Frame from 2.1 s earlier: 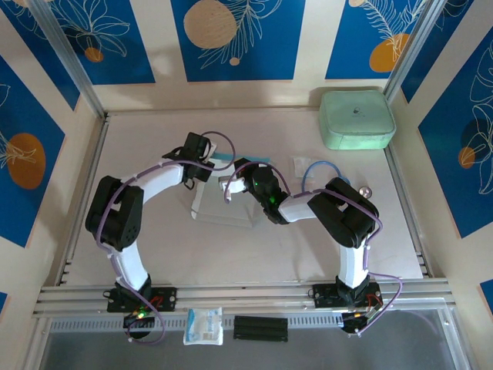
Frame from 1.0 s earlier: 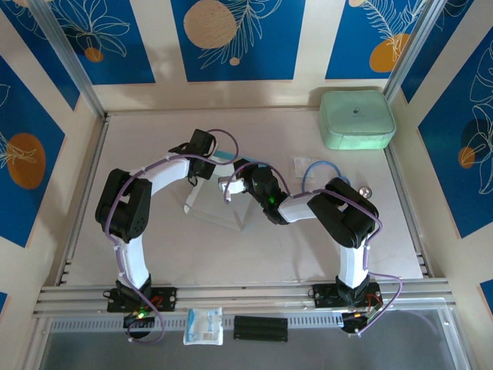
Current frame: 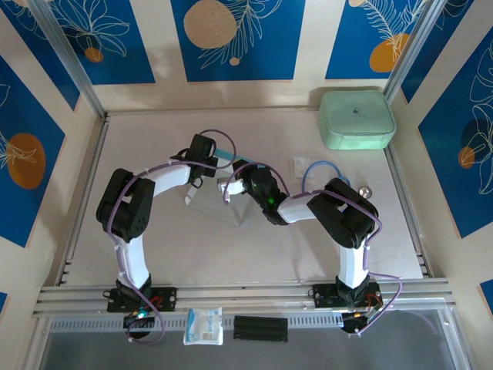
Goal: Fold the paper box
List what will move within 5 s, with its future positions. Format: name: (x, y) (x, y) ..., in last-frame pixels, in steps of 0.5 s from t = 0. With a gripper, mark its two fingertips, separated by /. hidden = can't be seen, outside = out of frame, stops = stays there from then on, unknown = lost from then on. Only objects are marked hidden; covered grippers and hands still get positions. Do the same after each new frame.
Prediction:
robot's left gripper: (206, 164)/(206, 164) (204, 165)/(205, 165) (200, 167)/(205, 168) (187, 173)/(199, 174) (173, 151)/(184, 157) (193, 156)/(199, 164) (199, 158)/(200, 160) (204, 160)/(206, 163) (206, 160)/(209, 163) (209, 159)/(211, 161) (208, 157)/(209, 157)

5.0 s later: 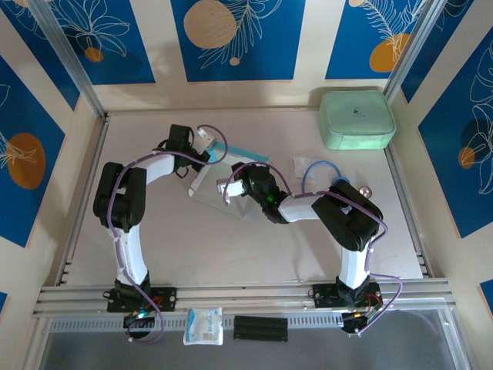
white and blue paper box: (230, 181) (230, 182) (241, 189) (244, 189) (246, 188) (249, 187) (250, 187) (250, 184) (248, 184) (247, 184) (246, 179)
robot's left gripper: (208, 157)/(209, 157) (208, 156)/(208, 156) (214, 175)/(214, 175) (213, 179)/(213, 179) (213, 179)/(214, 179) (214, 178)/(215, 179) (214, 177)/(217, 178) (214, 172)/(219, 174) (216, 167)/(220, 169) (216, 167)/(218, 167) (213, 164)/(216, 165)
robot's right gripper: (234, 166)/(234, 166) (235, 180)/(236, 164) (252, 168)/(265, 172) (248, 167)/(255, 180) (245, 156)/(248, 163) (243, 156)/(243, 156) (244, 158)/(244, 158) stops

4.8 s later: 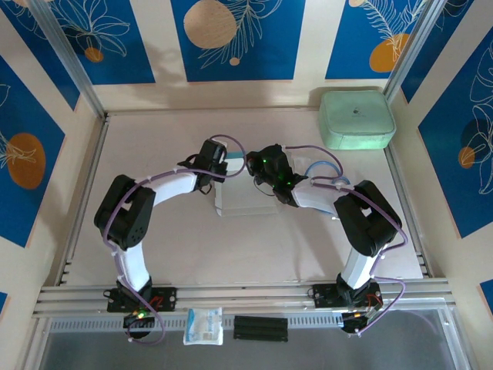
white and blue paper box: (246, 183) (246, 172) (246, 173) (241, 193) (240, 197) (236, 193) (233, 190) (231, 190) (229, 190) (228, 193) (227, 196)
robot's left gripper: (215, 166)/(217, 167) (209, 162)/(210, 163) (210, 162)/(210, 163) (213, 170)/(213, 170) (215, 171)/(216, 171) (215, 163)/(218, 165) (217, 161)/(219, 162) (219, 159)/(220, 160) (219, 159)/(221, 161) (214, 166)/(222, 173) (209, 157)/(221, 164)
robot's right gripper: (247, 157)/(247, 157) (248, 160)/(248, 160) (246, 158)/(250, 164) (273, 154)/(292, 160) (262, 178)/(278, 174) (254, 179)/(270, 173) (255, 180)/(270, 174) (255, 180)/(269, 175) (258, 172)/(274, 167) (267, 164)/(285, 163) (273, 169)/(294, 169)

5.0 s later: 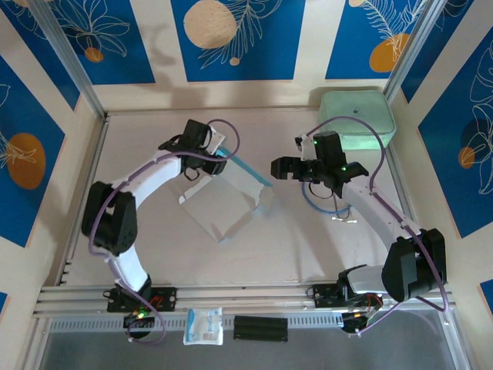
white and blue paper box: (227, 196) (227, 196) (227, 196) (223, 199) (218, 205) (216, 209) stops
robot's left gripper: (209, 158)/(221, 164) (198, 138)/(215, 137) (212, 148)/(227, 145) (217, 156)/(225, 154) (210, 166)/(217, 162) (198, 172)/(206, 167) (193, 157)/(206, 153) (204, 165)/(216, 163) (210, 171)/(218, 169) (206, 172)/(216, 170) (194, 162)/(210, 162)
robot's right gripper: (273, 169)/(294, 169) (278, 174)/(292, 185) (265, 182)/(277, 197) (264, 183)/(277, 198) (258, 190)/(270, 201) (262, 199)/(275, 207) (260, 194)/(274, 201) (254, 194)/(265, 199) (246, 196)/(255, 199) (246, 197)/(265, 200) (262, 212)/(273, 208)

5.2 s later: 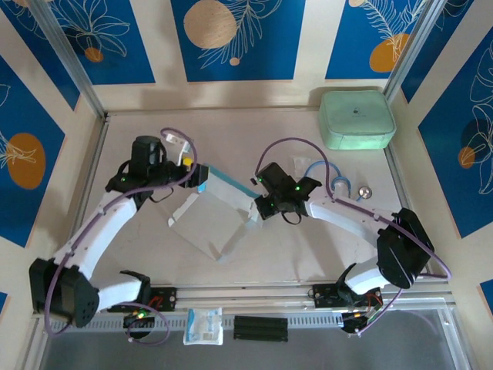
white and blue paper box: (216, 213) (216, 215) (221, 214) (224, 214) (227, 214) stops
robot's left gripper: (193, 162)/(209, 169) (214, 174)/(223, 201) (229, 173)/(231, 197) (233, 171)/(233, 182) (233, 179)/(233, 179) stops
robot's right gripper: (264, 205)/(265, 204) (261, 186)/(261, 186) (264, 182)/(264, 182) (266, 183)/(266, 183) (267, 183)/(267, 183) (267, 180)/(274, 169) (265, 172)/(277, 176) (260, 177)/(272, 183) (258, 171)/(271, 177) (252, 179)/(264, 185) (258, 171)/(272, 178)

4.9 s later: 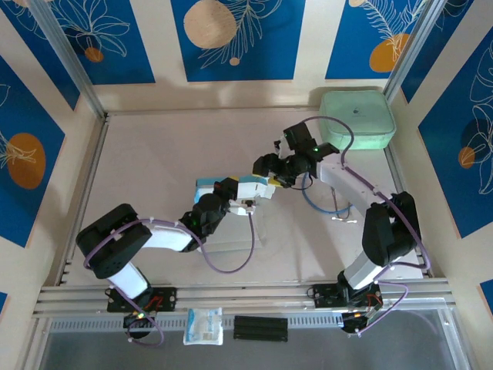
white and blue paper box: (230, 214) (229, 214) (232, 215) (230, 214) (229, 214) (228, 211) (230, 210) (233, 212) (234, 211) (236, 211) (240, 211)
robot's right gripper: (255, 174)/(270, 181) (246, 174)/(260, 180) (252, 179)/(253, 179) (259, 185)/(268, 189) (258, 202)/(269, 204) (248, 190)/(258, 192) (259, 199)/(270, 201) (255, 203)/(268, 203) (254, 195)/(263, 195) (247, 198)/(254, 197) (264, 196)/(277, 193)

